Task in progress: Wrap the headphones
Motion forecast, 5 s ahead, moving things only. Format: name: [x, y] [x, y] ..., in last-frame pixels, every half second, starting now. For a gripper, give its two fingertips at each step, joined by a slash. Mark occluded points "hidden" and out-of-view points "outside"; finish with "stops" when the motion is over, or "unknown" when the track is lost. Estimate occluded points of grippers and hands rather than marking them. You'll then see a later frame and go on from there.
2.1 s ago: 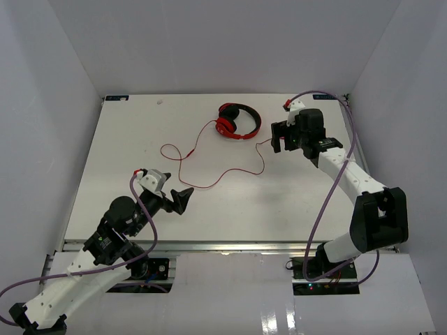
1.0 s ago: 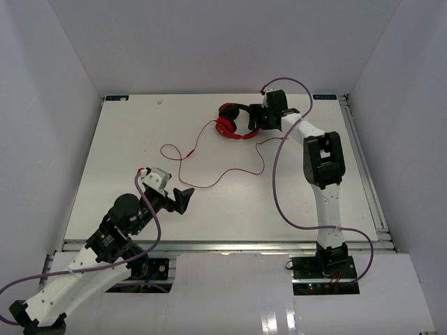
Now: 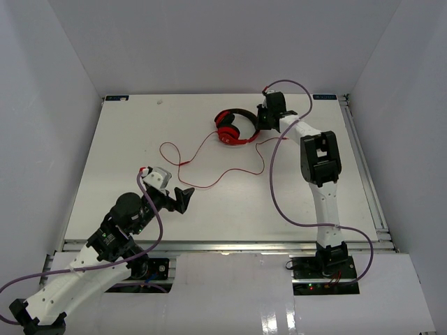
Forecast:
red and black headphones: [237, 127] [248, 143] [257, 156] [266, 152] [273, 128] [275, 119] [274, 117] [274, 115] [275, 115] [275, 117] [276, 129]
thin red headphone cable: [212, 161] [219, 165] [229, 171] [239, 179] [248, 188] [245, 185] [247, 182] [245, 184] [242, 183] [246, 181] [255, 174]
robot's left gripper: [172, 175]/[193, 187] [173, 175]/[194, 187] [192, 178]/[209, 193] [216, 183]/[227, 205] [221, 173]/[235, 195] [239, 180]/[248, 202] [237, 177]/[247, 197] [259, 182]/[267, 198] [265, 190]/[271, 203] [267, 194]/[267, 194] [251, 194]/[251, 194]
robot's right gripper: [256, 126]/[258, 126] [264, 139]/[266, 139] [276, 144]/[278, 143] [283, 129]/[285, 128] [292, 101]/[293, 100] [292, 91]/[294, 89] [291, 89]/[293, 88] [291, 88]/[293, 87] [291, 88]/[293, 87] [289, 90]/[291, 89] [290, 93]/[291, 92]

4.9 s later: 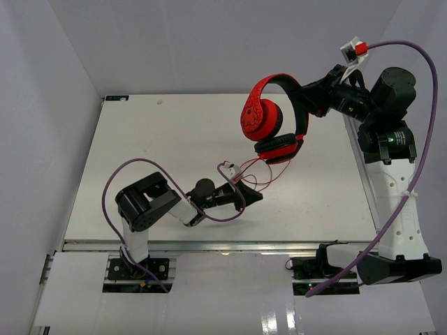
red and black headphones: [275, 119] [280, 157] [287, 186] [283, 176] [275, 175] [265, 188] [258, 200] [265, 183] [271, 150] [269, 127] [266, 117]
thin red headphone cable: [259, 174] [245, 174] [241, 157] [237, 160] [236, 161] [236, 158] [236, 159] [235, 150] [242, 146] [254, 152] [258, 148]
robot's left gripper: [262, 195]/[262, 195] [236, 166]/[236, 166] [218, 123]/[218, 123] [226, 142]/[226, 142] [226, 145]/[226, 145] [230, 132]/[230, 132] [235, 131]/[235, 131] [230, 126]/[230, 126] [237, 126]/[237, 126] [264, 158]/[264, 158] [276, 159]/[278, 159]
robot's right gripper: [289, 91]/[291, 90] [287, 120]/[289, 118] [301, 156]/[302, 154] [302, 149]/[304, 148] [293, 149]/[295, 147] [273, 160]/[274, 158] [268, 172]/[269, 170] [283, 158]/[285, 157] [299, 139]/[301, 138] [298, 120]/[300, 120] [286, 115]/[288, 116]

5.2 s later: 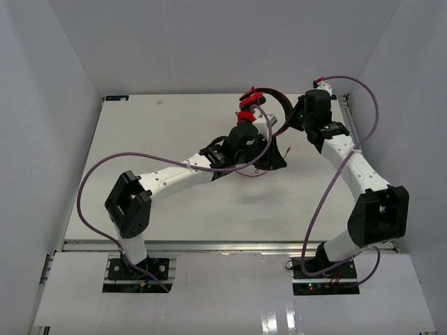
red and black headphones: [264, 112] [267, 111] [269, 97] [272, 94] [273, 97] [276, 97] [280, 94] [282, 123] [280, 162] [274, 183] [267, 165]
thin red headphone cable: [259, 146] [263, 144] [265, 145] [270, 162] [272, 158] [274, 154] [276, 151] [275, 163] [266, 175] [253, 179] [248, 172]
robot's left gripper: [282, 164]/[286, 165] [271, 171]/[279, 176] [274, 170]/[283, 177] [278, 174]/[281, 177] [277, 178]/[280, 183] [273, 182]/[279, 190] [272, 188]/[273, 190] [263, 191]/[263, 191] [258, 176]/[258, 176] [237, 145]/[237, 145] [247, 156]/[247, 156]
robot's right gripper: [288, 116]/[289, 117] [288, 115]/[290, 116] [286, 110]/[288, 111] [288, 108]/[289, 110] [283, 108]/[284, 109] [283, 106]/[284, 107] [288, 104]/[289, 105] [286, 112]/[287, 112] [276, 145]/[276, 144] [283, 161]/[284, 159] [287, 144]/[289, 143]

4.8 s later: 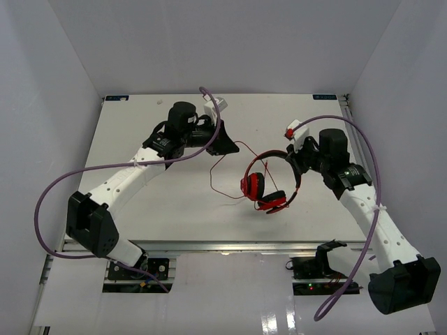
red and black headphones: [271, 183] [263, 145] [261, 113] [267, 108] [270, 105] [270, 107] [268, 109] [268, 111] [267, 112] [270, 106] [270, 115]
thin red headphone cable: [247, 177] [249, 166] [253, 139] [272, 136] [263, 138] [262, 140] [262, 140] [262, 141] [263, 140] [264, 134] [264, 139]
robot's left gripper: [239, 149]/[239, 149] [256, 153]/[256, 153] [274, 160]/[279, 160] [281, 170]/[284, 171] [260, 186]/[271, 198] [252, 180]/[266, 195] [249, 174]/[263, 191] [237, 169]/[251, 189] [251, 174]/[251, 174] [248, 188]/[248, 188] [240, 188]/[240, 188]
robot's right gripper: [285, 157]/[287, 156] [287, 132]/[289, 132] [287, 112]/[289, 113] [287, 114]/[289, 115] [290, 109]/[291, 110] [288, 110]/[289, 110] [287, 112]/[288, 112] [286, 113]/[287, 114] [286, 113]/[287, 113] [287, 107]/[288, 107] [286, 107]/[287, 107]

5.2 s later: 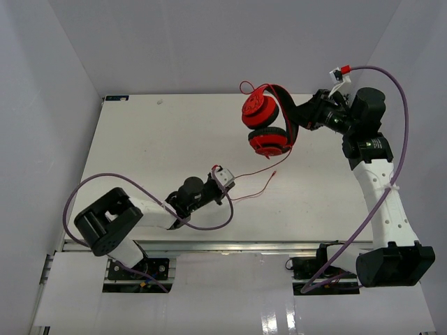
red and black headphones: [270, 120] [279, 173] [282, 183] [275, 145] [273, 114] [271, 112] [267, 116] [264, 119] [264, 120] [264, 121] [265, 134]
thin red headphone cable: [264, 142] [262, 176] [265, 175] [266, 150] [270, 126] [268, 115] [265, 114] [264, 113] [265, 116] [266, 119] [264, 131]
robot's left gripper: [235, 183]/[235, 183] [232, 171]/[232, 171] [246, 158]/[246, 158] [271, 166]/[273, 166] [277, 186]/[282, 189] [259, 183]/[261, 185] [257, 170]/[271, 188] [278, 155]/[289, 166] [270, 171]/[280, 185] [265, 181]/[276, 200] [281, 164]/[282, 165]
robot's right gripper: [284, 111]/[285, 111] [285, 141]/[285, 139] [293, 154]/[295, 152] [302, 136]/[304, 136] [300, 110]/[302, 111] [292, 112]/[294, 113] [287, 115]/[288, 115] [285, 116]/[286, 116] stops

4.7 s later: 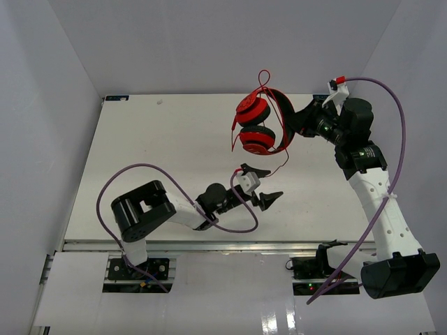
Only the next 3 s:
red and black headphones: [265, 121] [265, 146] [266, 170] [264, 181] [262, 177] [259, 176] [257, 175]
thin red headphone cable: [266, 118] [263, 143] [259, 168] [256, 180] [251, 177] [250, 174] [249, 174]
robot's left gripper: [271, 172]/[283, 192] [276, 164]/[276, 164] [249, 177]/[249, 177] [243, 178]/[243, 178] [232, 173]/[232, 173] [227, 160]/[230, 161] [200, 154]/[216, 160]
robot's right gripper: [285, 117]/[286, 117] [286, 120]/[287, 120] [277, 138]/[278, 137] [280, 159]/[281, 158] [275, 156]/[276, 155] [272, 159]/[273, 158] [275, 159]/[292, 148]

